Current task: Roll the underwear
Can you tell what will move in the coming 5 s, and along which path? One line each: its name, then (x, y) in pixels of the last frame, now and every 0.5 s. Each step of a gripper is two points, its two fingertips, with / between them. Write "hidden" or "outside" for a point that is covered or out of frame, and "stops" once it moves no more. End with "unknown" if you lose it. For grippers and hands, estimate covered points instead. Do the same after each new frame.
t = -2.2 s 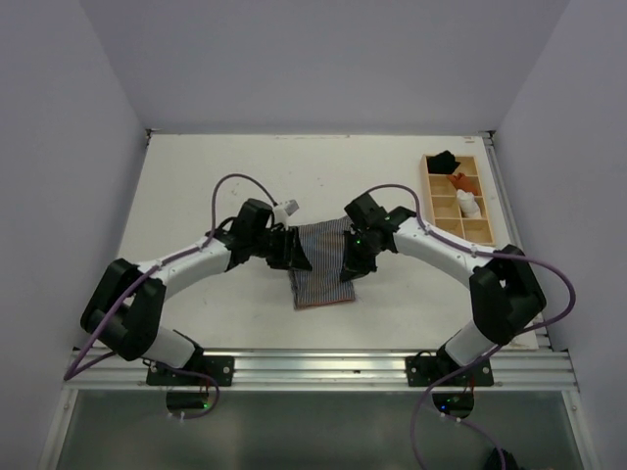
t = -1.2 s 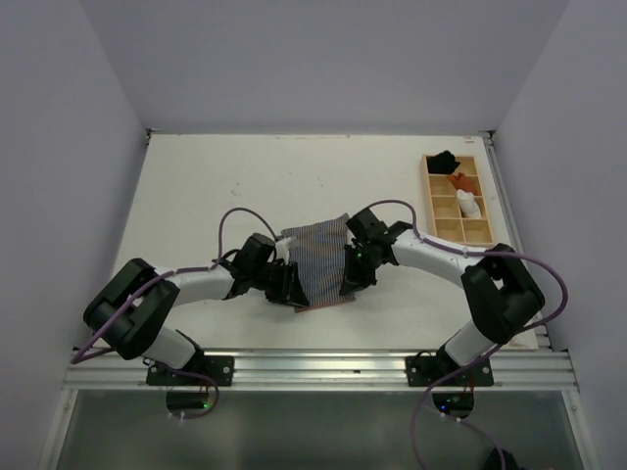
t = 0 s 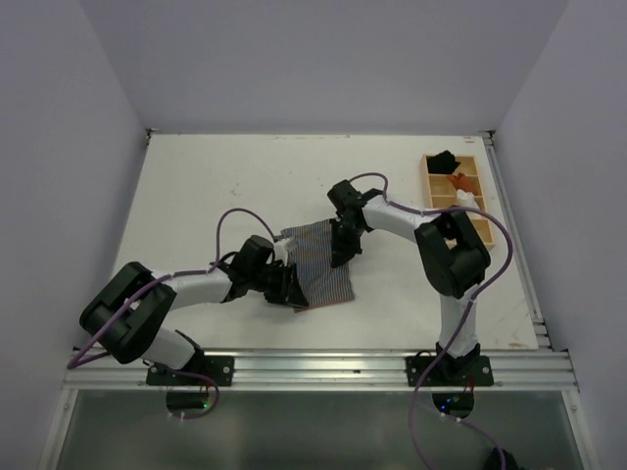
robot's left gripper: (300, 303)/(306, 303) (298, 303)/(306, 303) (282, 236)/(299, 234) (212, 236)/(227, 225) (213, 248)/(228, 237) (214, 248)/(228, 237) (217, 248)/(231, 237) (217, 248)/(232, 236) (245, 250)/(260, 238) (270, 259)/(284, 247) (284, 256)/(295, 246)
robot's right gripper: (334, 264)/(335, 264) (334, 241)/(336, 241) (333, 225)/(338, 225) (285, 286)/(295, 282) (284, 296)/(293, 291) (293, 302)/(299, 298) (294, 303)/(302, 298) (292, 301)/(301, 295) (310, 306)/(311, 305) stops

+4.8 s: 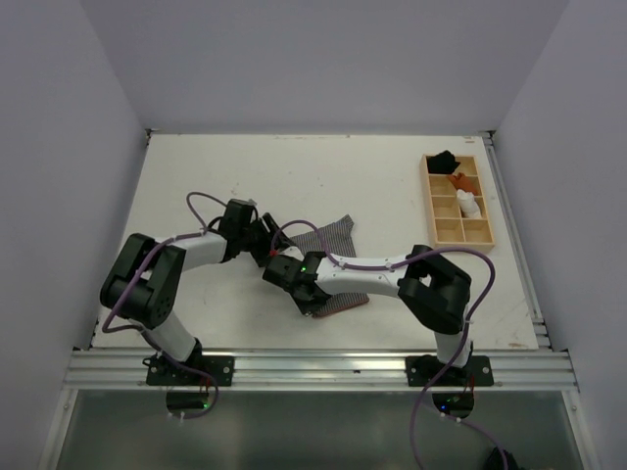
striped underwear: (330, 267) (330, 267) (310, 265) (291, 271) (288, 265) (296, 251) (301, 243) (302, 241) (302, 241) (304, 241) (307, 242)
robot's left gripper: (281, 258)/(295, 246) (286, 252)/(288, 250) (272, 241)/(272, 241) (249, 253)/(249, 253) (254, 235)/(254, 235) (279, 219)/(279, 219) (286, 214)/(287, 214) (292, 200)/(298, 198) (324, 205)/(327, 204) (335, 241)/(335, 241) (338, 248)/(338, 248)
robot's right gripper: (313, 309)/(314, 308) (311, 309)/(312, 309) (291, 303)/(292, 303) (275, 310)/(276, 309) (287, 290)/(288, 290) (300, 278)/(300, 278) (310, 268)/(310, 268) (313, 268)/(314, 268) (316, 267)/(316, 267) (320, 266)/(321, 266) (324, 263)/(325, 263)

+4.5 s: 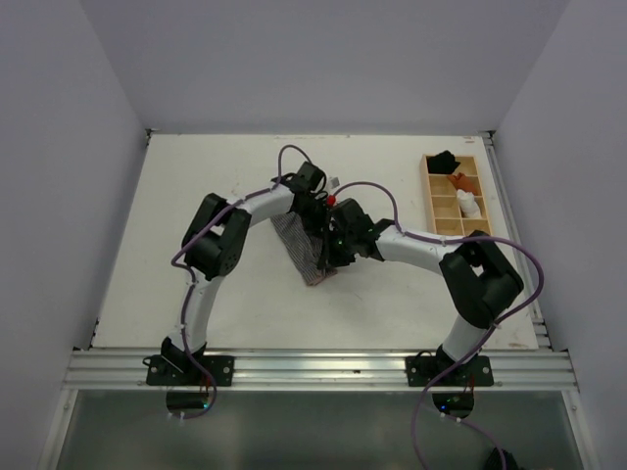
striped underwear: (304, 241) (308, 242) (312, 243) (315, 244) (320, 246) (319, 249) (319, 250) (318, 251) (313, 253) (309, 255) (306, 259)
robot's left gripper: (335, 241)/(335, 241) (338, 248)/(338, 248) (339, 249)/(339, 249) (343, 253)/(343, 253) (346, 256)/(346, 256) (346, 256)/(346, 257) (347, 257)/(347, 257) (339, 238)/(341, 238) (307, 245)/(310, 245) (324, 299)/(326, 299) (322, 290)/(323, 290)
robot's right gripper: (320, 266)/(321, 266) (324, 263)/(325, 263) (333, 264)/(333, 264) (338, 261)/(339, 261) (343, 260)/(347, 260) (346, 261)/(357, 259) (346, 262)/(361, 259) (349, 264)/(353, 263) (340, 274)/(343, 274) (337, 280)/(340, 281) (337, 286)/(340, 287)

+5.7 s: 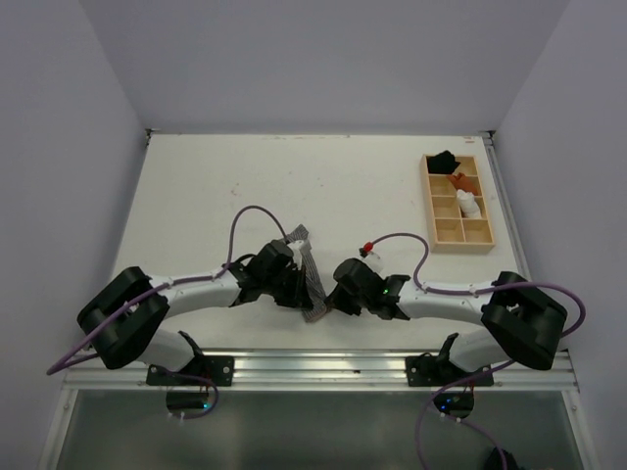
striped underwear: (302, 273) (302, 272) (300, 268) (300, 262) (300, 257) (299, 256) (298, 255) (292, 257) (285, 258) stops
robot's left gripper: (312, 305)/(312, 305) (315, 300)/(315, 300) (313, 317)/(313, 317) (313, 315)/(313, 315) (316, 308)/(316, 308) (315, 306)/(315, 306) (314, 305)/(314, 305) (303, 302)/(303, 302) (305, 295)/(305, 295) (297, 304)/(297, 304) (292, 311)/(292, 311)
robot's right gripper: (326, 301)/(329, 303) (326, 301)/(328, 303) (324, 302)/(327, 303) (319, 290)/(328, 294) (325, 282)/(340, 286) (318, 294)/(333, 296) (317, 290)/(329, 292) (317, 291)/(319, 291) (303, 301)/(305, 301) (302, 304)/(304, 305) (298, 305)/(306, 307)

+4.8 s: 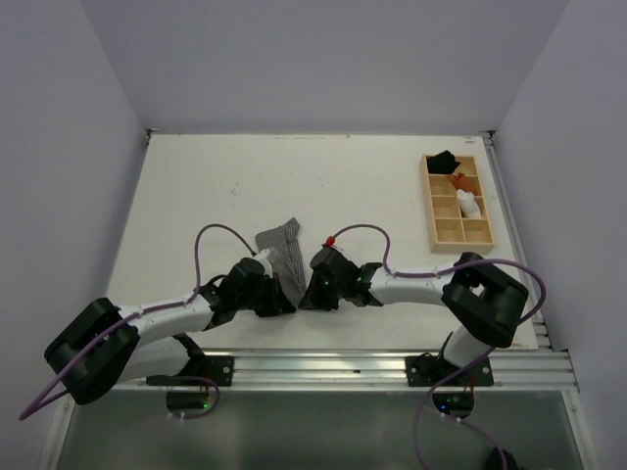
robot's left gripper: (293, 308)/(293, 308) (295, 309)/(295, 309) (297, 307)/(297, 307) (297, 306)/(297, 306) (295, 306)/(295, 306) (293, 286)/(293, 286) (291, 302)/(291, 302) (294, 289)/(294, 289) (293, 297)/(293, 297) (292, 297)/(292, 297) (295, 281)/(295, 281)
robot's right gripper: (301, 306)/(303, 306) (295, 299)/(306, 302) (309, 268)/(311, 269) (295, 288)/(296, 288) (296, 298)/(296, 298) (296, 298)/(296, 298) (296, 298)/(296, 298) (296, 298)/(296, 298) (295, 299)/(296, 299) (299, 298)/(300, 298) (299, 261)/(300, 262)

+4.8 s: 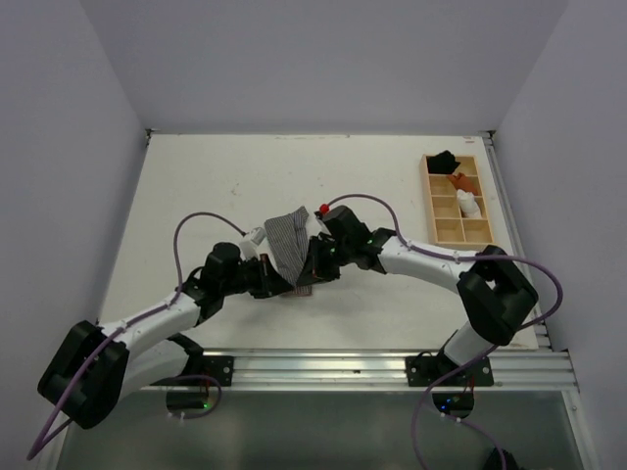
robot's right gripper: (298, 283)/(299, 283) (290, 210)/(298, 212) (292, 226)/(303, 227) (290, 229)/(299, 230) (290, 228)/(291, 228) (290, 224)/(290, 224) (290, 220)/(291, 220) (285, 215)/(291, 216) (290, 220)/(298, 220) (289, 219)/(295, 219) (293, 217)/(294, 217)

